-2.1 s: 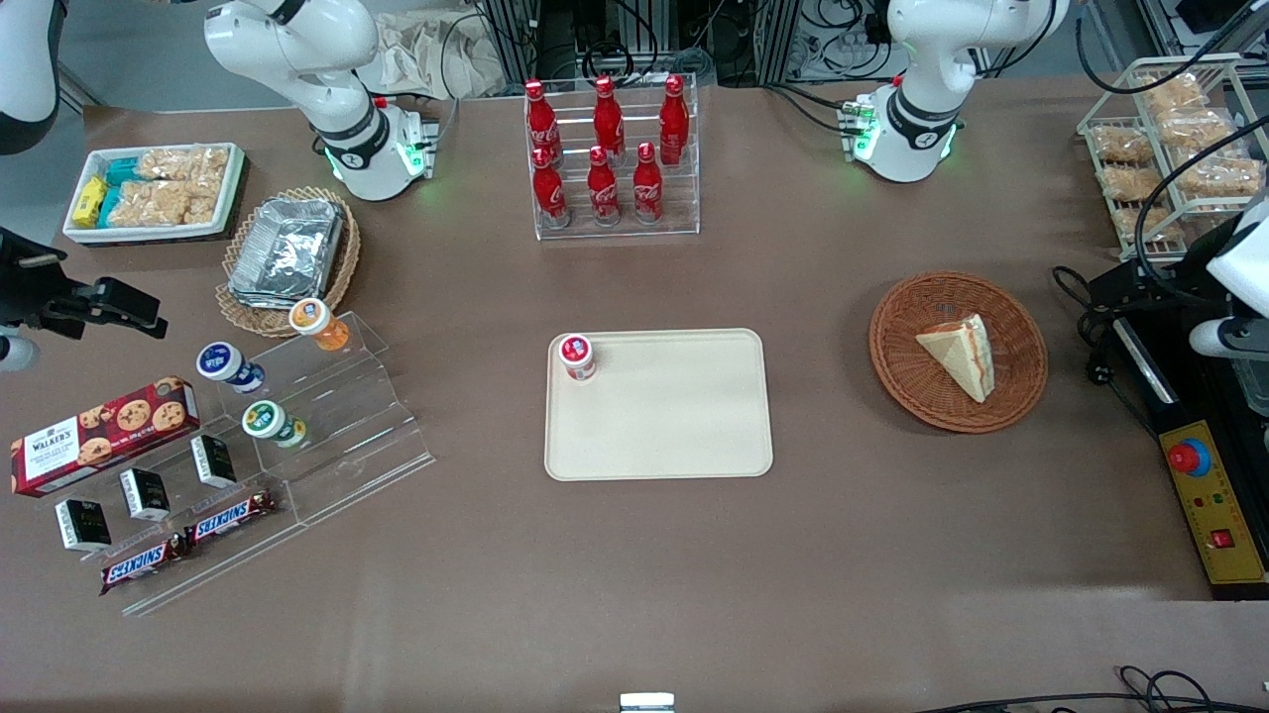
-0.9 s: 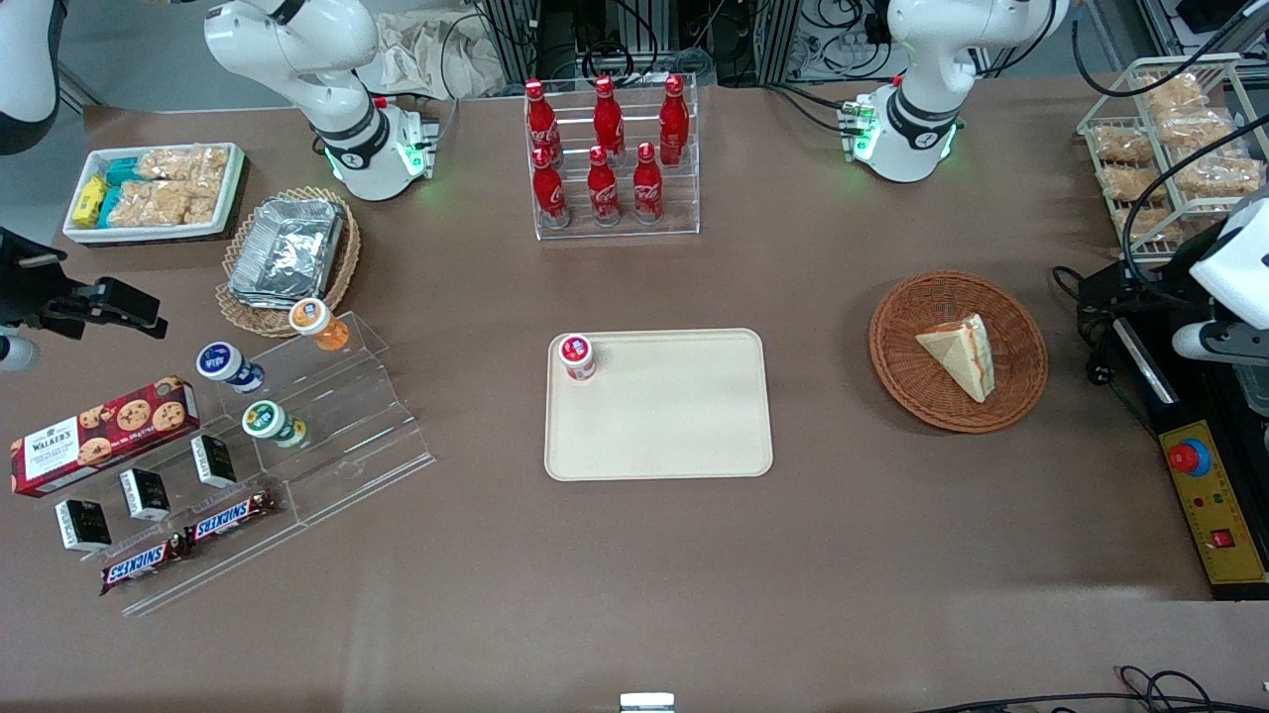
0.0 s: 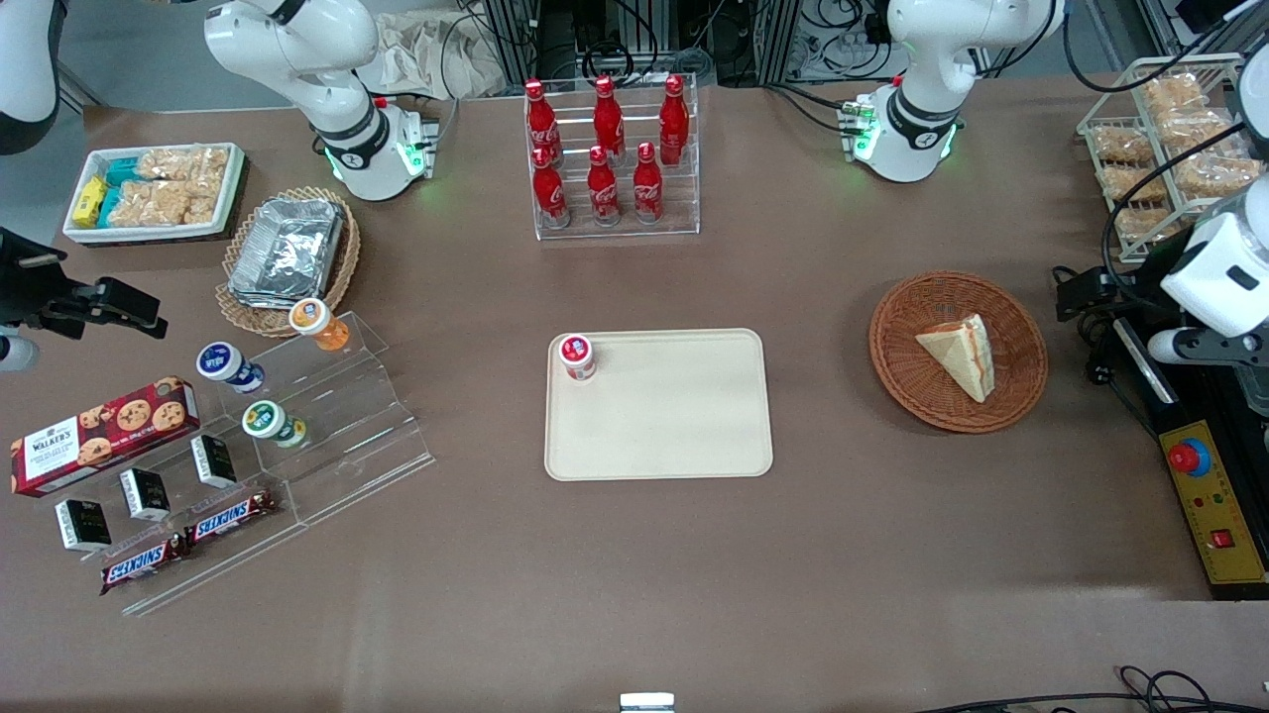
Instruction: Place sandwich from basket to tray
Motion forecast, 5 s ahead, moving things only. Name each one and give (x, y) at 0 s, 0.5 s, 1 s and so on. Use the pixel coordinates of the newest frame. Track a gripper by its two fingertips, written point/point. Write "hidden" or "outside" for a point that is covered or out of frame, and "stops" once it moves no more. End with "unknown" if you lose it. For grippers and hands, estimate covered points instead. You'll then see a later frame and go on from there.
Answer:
triangular sandwich: (960, 353) (960, 353) (960, 353) (960, 353) (960, 353) (960, 353) (960, 353) (972, 345) (994, 337) (951, 341) (877, 352)
gripper: (1060, 316)/(1138, 317) (1020, 323)/(1086, 306) (983, 327)/(1037, 303) (967, 334)/(1013, 304) (950, 346)/(990, 311) (944, 358)/(981, 322) (946, 358)/(975, 327) (963, 344)/(975, 331) (997, 331)/(1007, 321) (965, 336)/(977, 326) (878, 350)/(892, 342)

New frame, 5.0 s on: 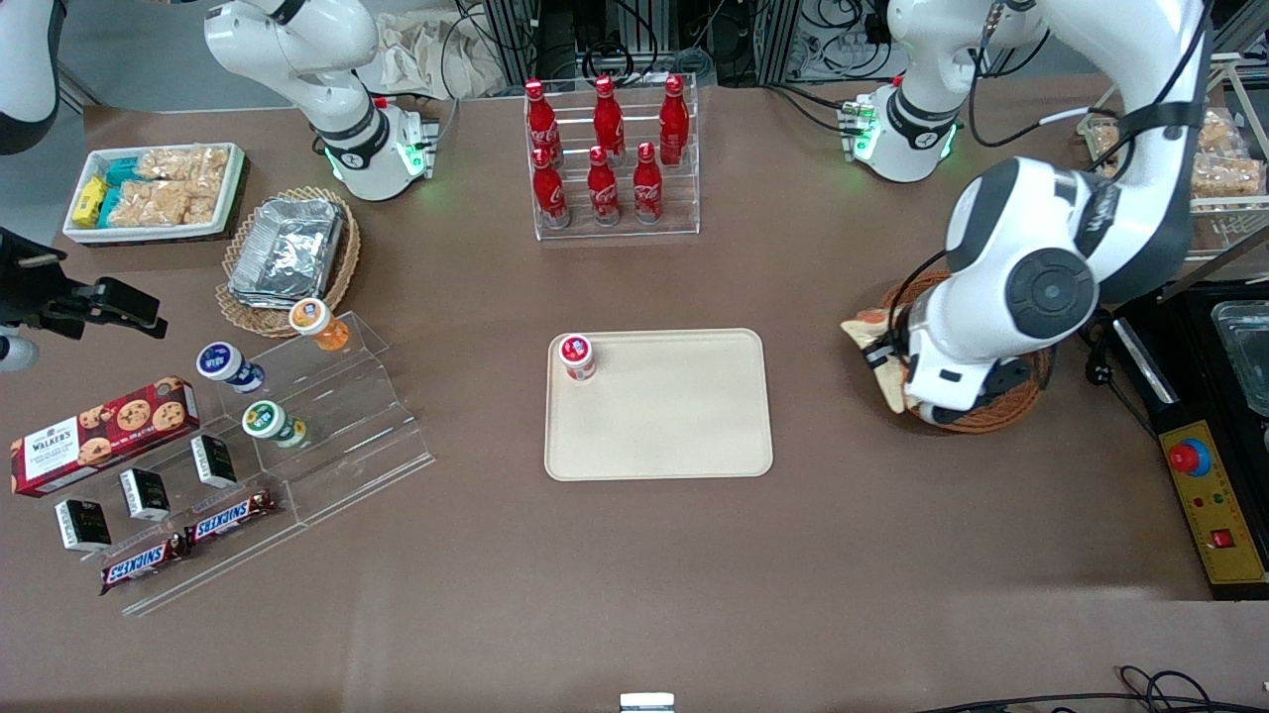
triangular sandwich: (882, 351) (821, 370) (760, 390) hidden hidden hidden hidden (742, 402) stops
gripper: (884, 348)/(898, 340) (816, 380)/(830, 372) (760, 396)/(774, 390) (740, 396)/(754, 392) (734, 391)/(748, 389) (725, 392)/(758, 387) (716, 397)/(768, 388) (730, 383)/(789, 370) (773, 368)/(838, 358) (870, 378)/(944, 372) (992, 354)/(1073, 353)

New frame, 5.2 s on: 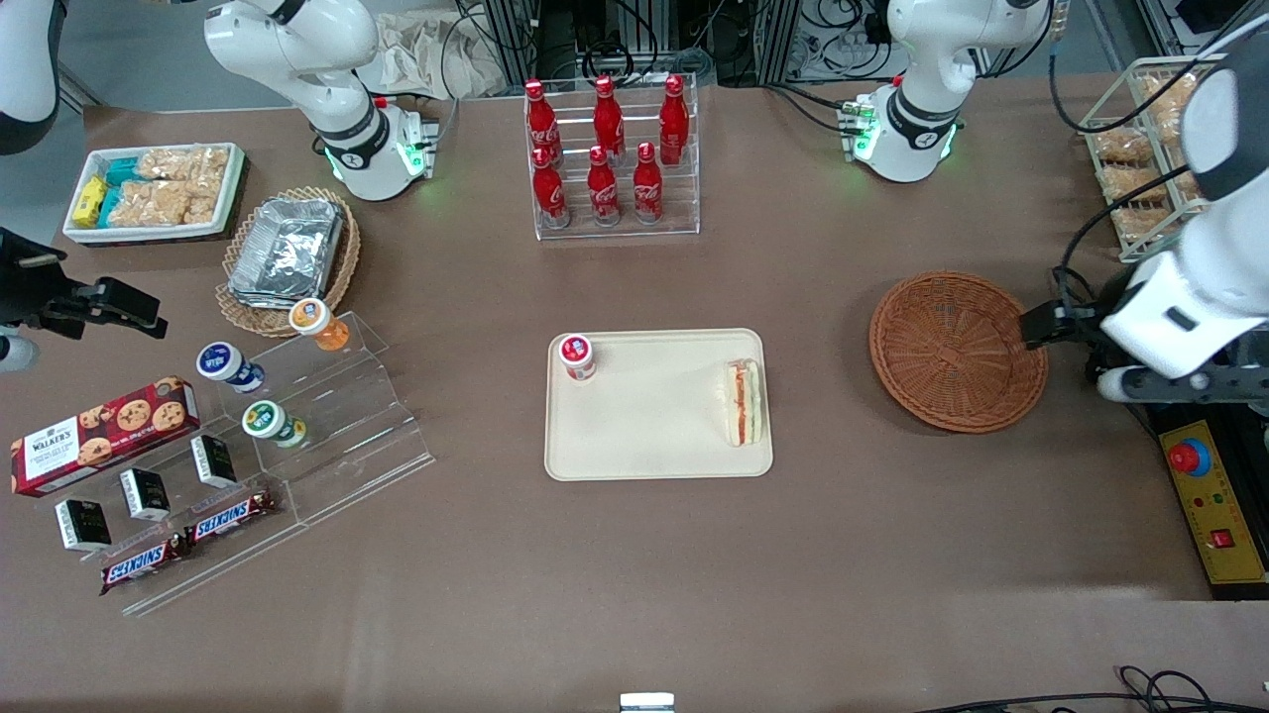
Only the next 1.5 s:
gripper: (1031, 344)/(1113, 343) (1112, 321)/(1196, 319) stops

